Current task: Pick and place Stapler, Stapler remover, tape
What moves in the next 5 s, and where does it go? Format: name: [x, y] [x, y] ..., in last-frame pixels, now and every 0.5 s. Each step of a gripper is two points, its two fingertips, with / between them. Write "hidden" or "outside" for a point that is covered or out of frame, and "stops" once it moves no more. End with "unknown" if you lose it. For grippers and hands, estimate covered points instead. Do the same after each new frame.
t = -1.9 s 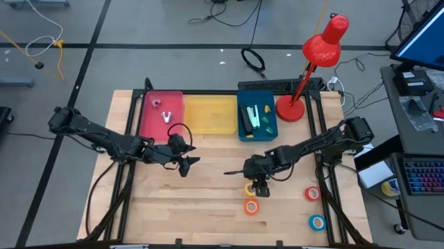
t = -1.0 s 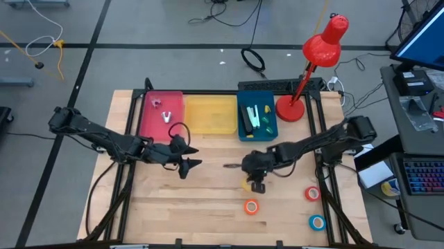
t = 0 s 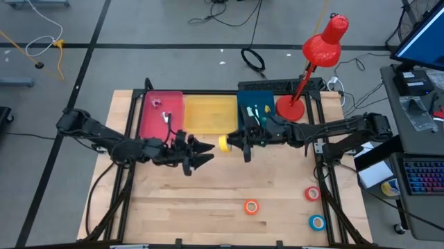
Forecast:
yellow tape roll: [225, 143] [219, 145] [216, 150] [199, 119] [200, 106] stops
robot's left gripper: [215, 146]/[215, 155] [222, 143]/[222, 151] [223, 155]/[223, 157] [207, 121]/[208, 122] [201, 103]/[202, 103] [204, 108]/[205, 108] [202, 111]/[203, 112] [201, 108]/[208, 110] [222, 110]/[228, 115] [233, 152]/[237, 160] [239, 177]/[243, 185]
robot's right gripper: [224, 138]/[224, 137] [218, 141]/[218, 139] [219, 150]/[219, 145] [236, 180]/[234, 175] [239, 175]/[238, 171] [251, 168]/[249, 164] [260, 165]/[257, 162] [263, 165]/[259, 161] [262, 165]/[259, 162] [264, 167]/[261, 162] [270, 155]/[269, 150]

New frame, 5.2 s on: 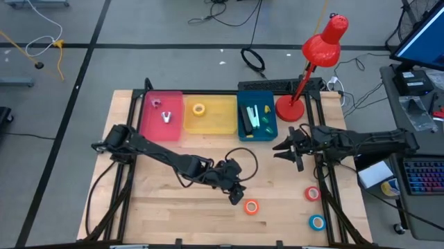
orange tape roll: [251, 207] [251, 207] [251, 207] [251, 207] [251, 207] [251, 207] [250, 207] [249, 206] [243, 159] hidden [216, 102]
robot's left gripper: [242, 181]/[246, 188] [245, 187]/[250, 193] [249, 193]/[254, 200] [246, 193]/[252, 200] [244, 193]/[251, 199] [246, 197]/[252, 203] [241, 201]/[248, 207] [242, 200]/[243, 201] [238, 147]/[239, 148] [213, 91]/[214, 91] [211, 99]/[212, 100]

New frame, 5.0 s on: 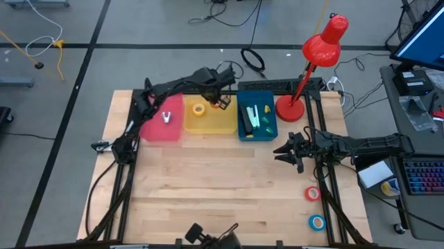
robot's left gripper: [211, 99]/[212, 100] [209, 103]/[210, 103] [205, 105]/[208, 107] [204, 102]/[210, 106] [208, 92]/[215, 96] [209, 108]/[216, 114] [215, 135]/[221, 143] [214, 156]/[218, 163] stops
robot's right gripper: [274, 157]/[274, 153] [274, 157]/[274, 153] [274, 157]/[274, 153] [274, 157]/[274, 153] [274, 157]/[274, 152] [276, 155]/[274, 150] [283, 164]/[279, 159] [301, 179]/[300, 174] [318, 189]/[318, 183] [313, 186]/[314, 180] [311, 189]/[311, 177]

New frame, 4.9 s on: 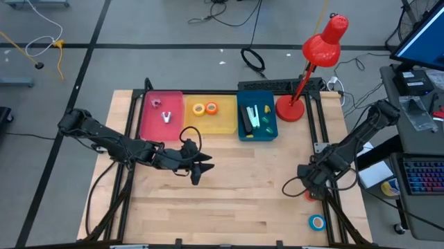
red tape roll: [312, 194] [312, 194] [309, 191] [294, 190] [269, 176] [239, 142] [224, 117] [224, 116] [226, 118] [225, 120] [224, 123]
robot's left gripper: [213, 158]/[215, 165] [212, 158]/[215, 166] [212, 157]/[215, 164] [212, 162]/[214, 170] [199, 160]/[199, 169] [188, 161]/[187, 170] [189, 156]/[189, 164] [191, 147]/[191, 155] stops
robot's right gripper: [310, 190]/[311, 178] [313, 189]/[314, 177] [308, 189]/[313, 178] [306, 184]/[309, 181] [267, 178]/[268, 178] [241, 137]/[241, 136] [225, 110]/[226, 109] [227, 110]/[228, 109] [228, 115]/[228, 113] [226, 116]/[227, 113] [224, 120]/[225, 117]

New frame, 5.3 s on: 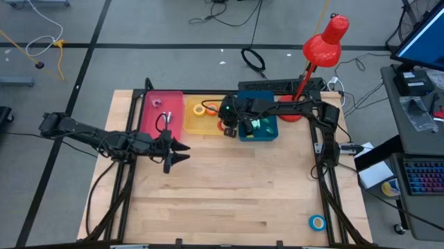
blue tape roll: [317, 223] [317, 223] [317, 223] [317, 223] [317, 223] [317, 223] [317, 223] [317, 223] [316, 224] [311, 221] [303, 218]
robot's right gripper: [223, 122]/[224, 119] [223, 122]/[224, 119] [220, 116]/[221, 113] [235, 129]/[236, 125] [295, 186]/[295, 182] [318, 219]/[317, 215] [321, 221]/[320, 217] [318, 220]/[317, 216] [316, 218]/[315, 214] [312, 210]/[312, 210] [310, 209]/[310, 209]

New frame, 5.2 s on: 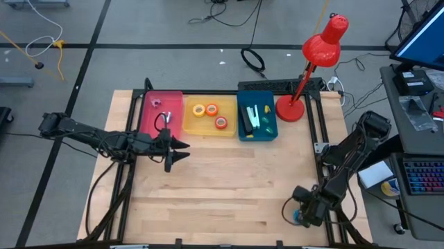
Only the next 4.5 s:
blue tape roll: [300, 216] [268, 196] [246, 169] [232, 156] [231, 162] [226, 166] [227, 167] [227, 167] hidden hidden
robot's left gripper: [190, 146]/[191, 154] [192, 141]/[192, 149] [201, 150]/[199, 156] [222, 150]/[222, 156] [229, 152]/[230, 158] [220, 159]/[222, 164] [222, 164]/[223, 173] [231, 167]/[231, 176] [229, 170]/[230, 179] [226, 170]/[228, 178]
robot's right gripper: [302, 206]/[302, 205] [274, 192]/[274, 192] [243, 160]/[243, 160] [234, 149]/[234, 149] [234, 148]/[234, 148] [238, 156]/[238, 156] [237, 152]/[238, 151] [244, 143]/[244, 141] [253, 140]/[254, 138] [258, 141]/[258, 139]

